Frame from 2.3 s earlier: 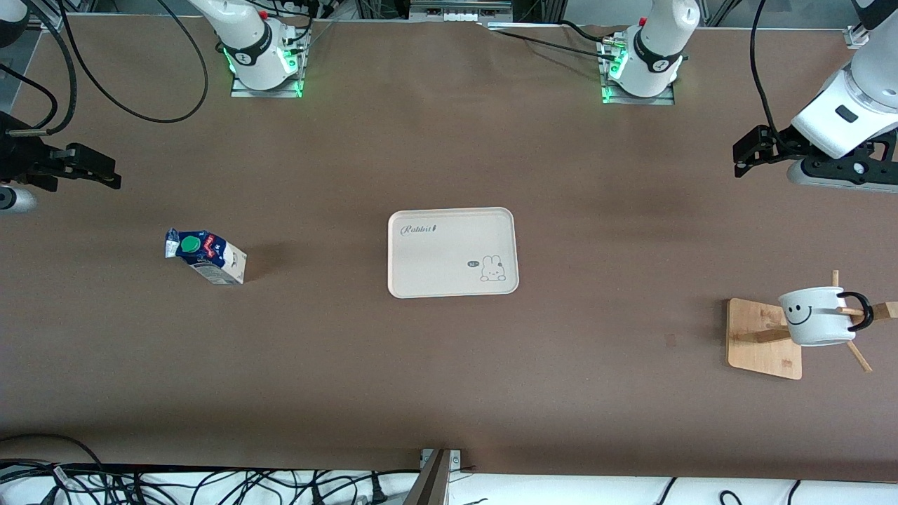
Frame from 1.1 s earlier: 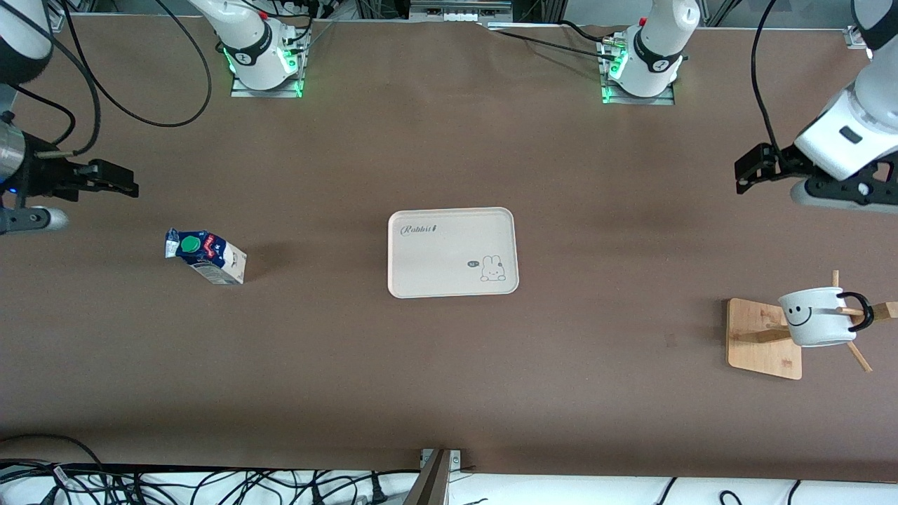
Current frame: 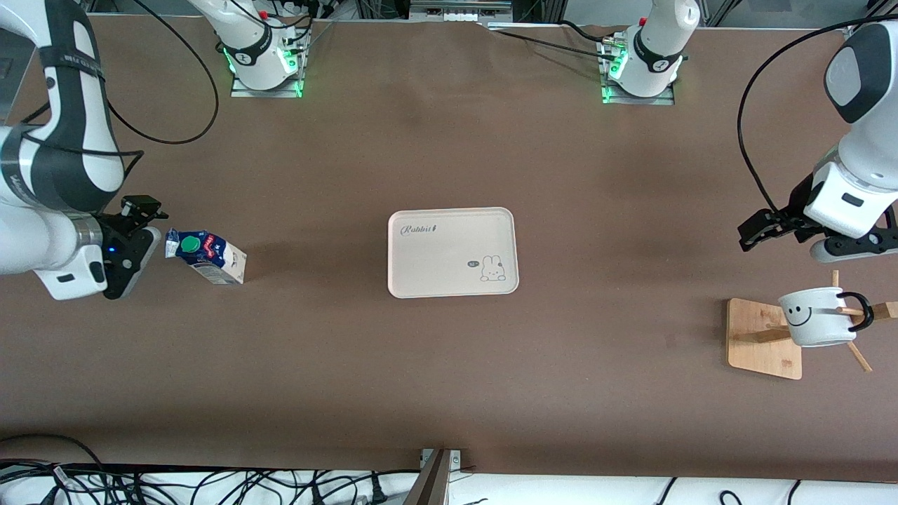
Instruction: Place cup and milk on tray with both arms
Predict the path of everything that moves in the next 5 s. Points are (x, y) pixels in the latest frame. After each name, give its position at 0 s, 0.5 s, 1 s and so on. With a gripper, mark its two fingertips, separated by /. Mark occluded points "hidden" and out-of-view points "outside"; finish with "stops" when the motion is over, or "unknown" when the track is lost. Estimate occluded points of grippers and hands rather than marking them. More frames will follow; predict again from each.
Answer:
blue and white milk carton: (208, 257) (208, 257) (208, 257) (208, 257) (208, 257) (208, 256) (211, 254) (216, 252) (216, 250) (225, 244) (297, 244)
white smiley mug: (821, 316) (821, 316) (821, 316) (821, 316) (821, 316) (821, 316) (819, 315) (811, 317) (787, 299) (753, 241) (731, 209)
robot's left gripper: (744, 246)/(795, 238) (763, 258)/(809, 249) (773, 266)/(814, 256) (787, 292)/(815, 276) (791, 309)/(813, 291) (795, 311)/(804, 302) (793, 311)/(795, 309) (784, 311)/(786, 309) (759, 295)/(763, 294) (728, 220)/(732, 220) (720, 182)/(725, 181)
robot's right gripper: (138, 255)/(161, 216) (161, 260)/(176, 220) (171, 265)/(184, 224) (177, 267)/(188, 228) (186, 263)/(196, 224) (193, 259)/(202, 221) (189, 262)/(194, 226) (196, 254)/(198, 236) (193, 250)/(195, 234) (191, 236)/(198, 224) (249, 246)/(261, 240)

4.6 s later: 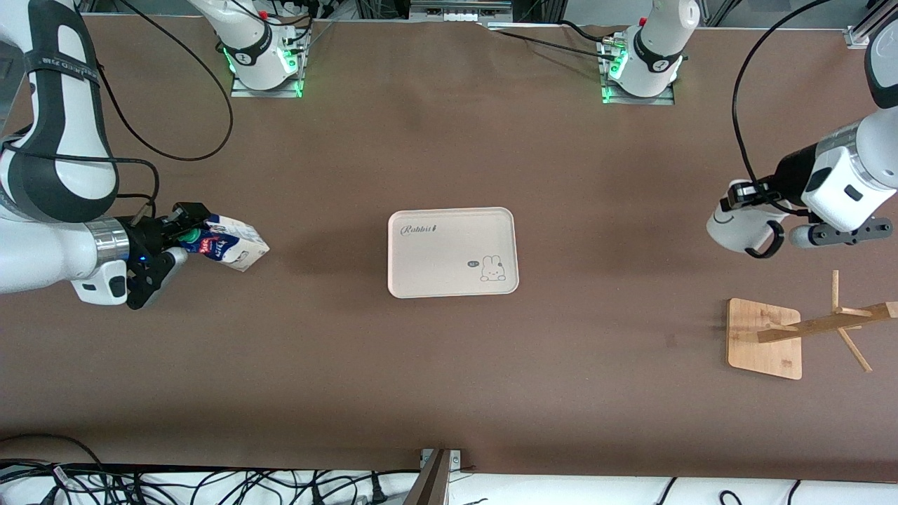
blue and white milk carton: (229, 243) (318, 245) (397, 248) (425, 252) (425, 251) (420, 249) stops
white smiley mug: (744, 223) (727, 205) (714, 189) (714, 189) (714, 189) (714, 189) (713, 187) (671, 182) (611, 220) (532, 229) hidden
robot's left gripper: (723, 206)/(728, 205) (719, 177)/(723, 177) (700, 166)/(705, 166) (700, 165)/(705, 165) (700, 165)/(705, 165) (701, 165)/(705, 165) (700, 164)/(704, 164) (657, 165)/(662, 165) (588, 211)/(592, 211) (503, 224)/(507, 223) (474, 229)/(478, 228)
robot's right gripper: (201, 235)/(210, 224) (278, 247)/(291, 242) (394, 233)/(409, 232) (421, 248)/(435, 248) (421, 247)/(435, 247) (415, 244)/(429, 244) (393, 238)/(425, 238) (291, 192)/(340, 192) (128, 178)/(188, 177) (42, 215)/(102, 214) (47, 220)/(103, 215)

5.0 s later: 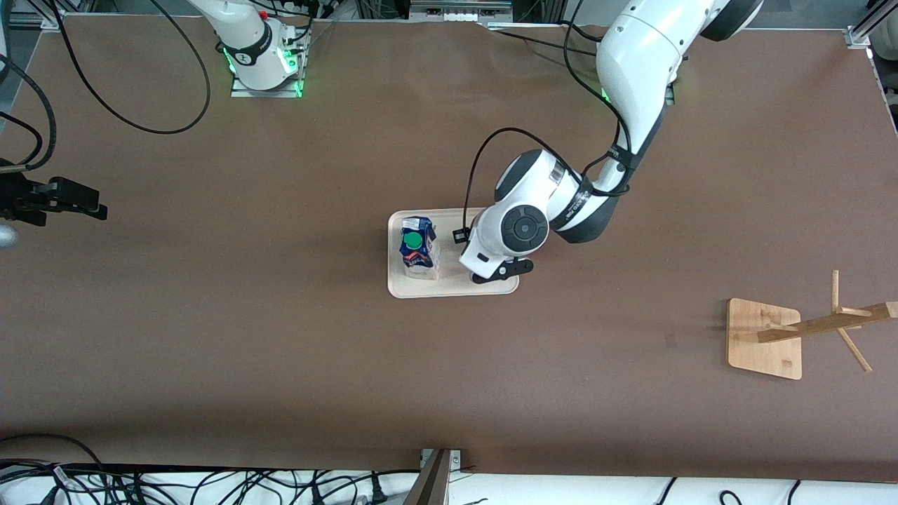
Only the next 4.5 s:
robot's left gripper: (474, 229)/(478, 228) (476, 231)/(482, 230) (465, 240)/(494, 232) (509, 215)/(555, 212) (619, 182)/(674, 190) (713, 192)/(772, 197) (744, 181)/(803, 186) (734, 166)/(792, 171) (732, 172)/(790, 178) (731, 177)/(790, 183)
robot's right gripper: (47, 220)/(103, 215) (47, 218)/(103, 216) (44, 220)/(100, 222) (40, 207)/(97, 210) (59, 201)/(116, 201) (63, 202)/(123, 201) (63, 205)/(123, 200) (69, 204)/(128, 201) (77, 201)/(133, 204) (77, 201)/(133, 204)

